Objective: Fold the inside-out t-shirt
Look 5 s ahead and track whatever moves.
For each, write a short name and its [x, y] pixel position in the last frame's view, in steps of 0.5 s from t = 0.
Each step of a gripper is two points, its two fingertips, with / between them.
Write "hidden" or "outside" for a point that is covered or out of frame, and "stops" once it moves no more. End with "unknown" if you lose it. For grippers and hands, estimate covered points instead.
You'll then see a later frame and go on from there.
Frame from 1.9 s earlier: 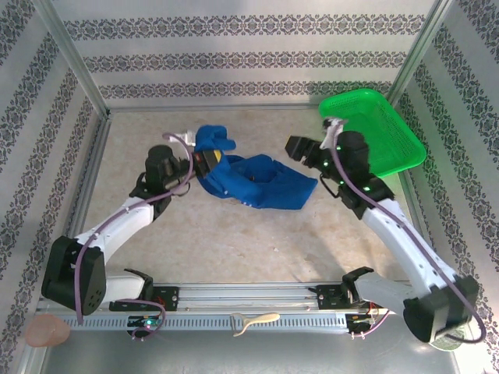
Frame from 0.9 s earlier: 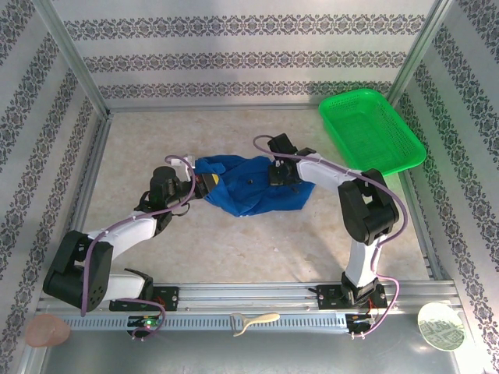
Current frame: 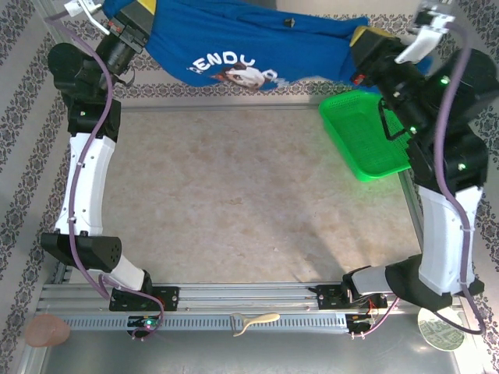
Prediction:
blue t-shirt: [253, 47] [237, 85] [216, 87] [203, 73] [213, 116] [223, 158] [232, 176] [252, 161] [250, 160] [252, 160] [249, 168]
robot's left gripper: outside [153, 7]/[154, 7] outside [236, 85]/[238, 85] [263, 189]/[279, 195] [196, 190]/[219, 186] [210, 186]/[232, 178] [212, 153]/[234, 148] [178, 193]/[200, 182] [193, 176]/[194, 176] [193, 145]/[194, 145]
robot's right gripper: [362, 28]/[362, 28] [336, 42]/[336, 42] [274, 24]/[274, 24] [277, 102]/[281, 104] [307, 135]/[322, 141] [276, 199]/[294, 201] [290, 193]/[290, 193] [311, 179]/[312, 179] [311, 165]/[311, 166] [314, 163]/[315, 163] [322, 166]/[323, 166]

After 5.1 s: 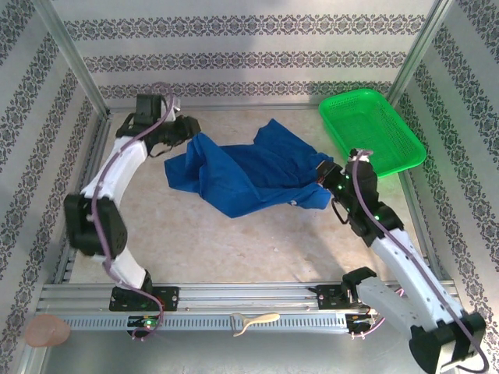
blue t-shirt: [249, 171] [257, 175] [258, 176] [256, 179] [253, 184] [250, 188] [249, 189] [248, 169] [243, 120] [250, 148] [250, 173]
robot's left gripper: [195, 133]/[200, 130] [187, 179]/[201, 171] [197, 183]/[211, 182] [201, 182]/[211, 181] [204, 177]/[204, 177] [177, 214]/[177, 214] [176, 226]/[176, 226] [174, 204]/[174, 204] [139, 60]/[139, 60] [161, 142]/[161, 142] [172, 206]/[172, 206]
robot's right gripper: [321, 165]/[322, 165] [319, 174]/[320, 174] [321, 181]/[322, 182] [322, 184]/[323, 185] [324, 191]/[330, 196] [326, 211]/[339, 220] [322, 201]/[341, 210] [324, 191]/[325, 191] [332, 74]/[332, 74] [314, 170]/[319, 172] [326, 206]/[340, 213]

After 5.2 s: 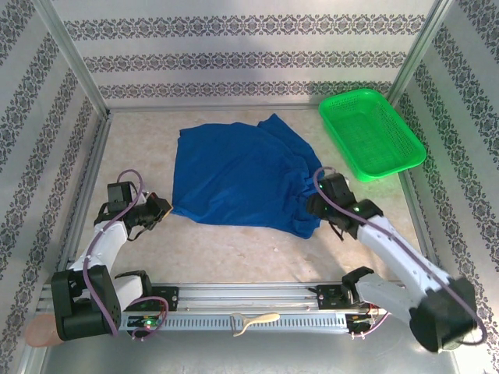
blue t-shirt: [249, 176] [249, 176] [250, 171] [251, 165] [243, 125] [238, 104] [238, 104] [241, 73] [246, 67] [257, 145] [251, 159]
robot's left gripper: [171, 207]/[171, 207] [171, 207]/[171, 207] [170, 202]/[170, 202] [147, 150]/[147, 150] [133, 87]/[133, 87] outside outside [114, 16]/[114, 16] [119, 20]/[119, 20] [167, 170]/[167, 170] [160, 203]/[160, 203]
robot's right gripper: [313, 203]/[330, 208] [297, 202]/[313, 203] [328, 186]/[329, 186] [351, 185]/[351, 185] [350, 120]/[351, 120] [415, 40]/[415, 40] [409, 14]/[409, 14] [345, 4]/[346, 4] [364, 38]/[365, 39] [323, 216]/[323, 216] [325, 228]/[325, 229]

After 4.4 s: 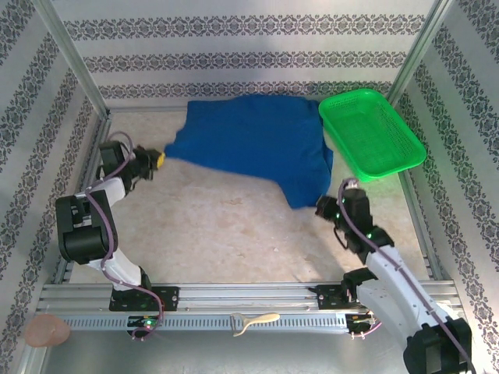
blue t-shirt: [258, 142] [253, 156] [247, 171] [243, 176] [242, 169] [241, 164] [242, 160] [242, 159] [242, 159] [242, 163] [242, 185]
robot's left gripper: [163, 153]/[163, 153] [163, 199]/[163, 199] [149, 214]/[149, 214] [146, 220]/[146, 220] [147, 191]/[147, 191] [149, 177]/[149, 177] [151, 162]/[155, 152] [151, 183]/[158, 171] [158, 198]/[167, 186] [158, 187]/[158, 187] [150, 216]/[155, 209]
robot's right gripper: [321, 198]/[322, 199] [326, 226]/[326, 226] [322, 237]/[322, 238] [322, 233]/[322, 233] [323, 204]/[323, 204] [315, 175]/[316, 175] [306, 140]/[317, 147] [314, 182]/[331, 190] [313, 189]/[322, 193] [326, 199]/[326, 199] [327, 228]/[334, 234]

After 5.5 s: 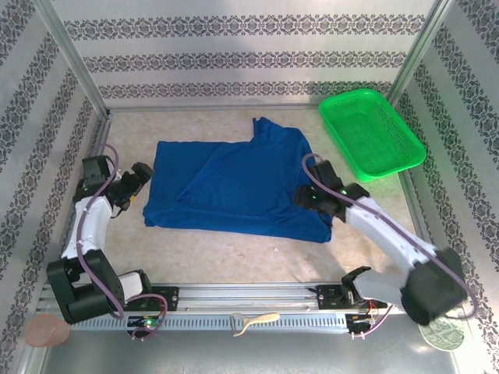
blue t-shirt: [240, 186] [240, 186] [240, 186] [239, 184] [238, 183] [238, 182] [238, 182] [238, 182] [238, 182] [249, 184] [250, 185]
robot's left gripper: [135, 194]/[150, 174] [155, 190]/[172, 174] [160, 193]/[178, 177] [163, 195]/[181, 179] [167, 195]/[185, 180] [167, 195]/[185, 180] [167, 195]/[186, 180] [167, 195]/[186, 180] [167, 193]/[186, 178] [163, 196]/[183, 181] [158, 220]/[179, 206]
robot's right gripper: [300, 198]/[312, 202] [282, 199]/[294, 200] [280, 185]/[280, 185] [261, 179]/[274, 180] [297, 187]/[309, 189] [301, 189]/[302, 189] [283, 169]/[294, 172] [301, 195]/[313, 198] [314, 206]/[315, 206] [330, 206]/[332, 207] [332, 207]/[333, 207]

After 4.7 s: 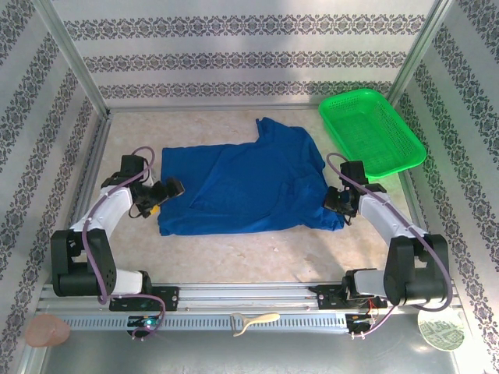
robot's left gripper: [159, 207]/[180, 193] [160, 225]/[177, 214] [157, 216]/[172, 205] [150, 197]/[172, 183] [151, 196]/[174, 183] stops
robot's right gripper: [331, 205]/[331, 205] [332, 207]/[333, 207] [331, 216]/[341, 223] [304, 178]/[316, 181] [288, 182]/[298, 183] [293, 185]/[293, 185] [293, 172]/[293, 172] [284, 182]/[296, 183] [291, 191]/[291, 191] [288, 172]/[288, 172] [285, 176]/[298, 177]

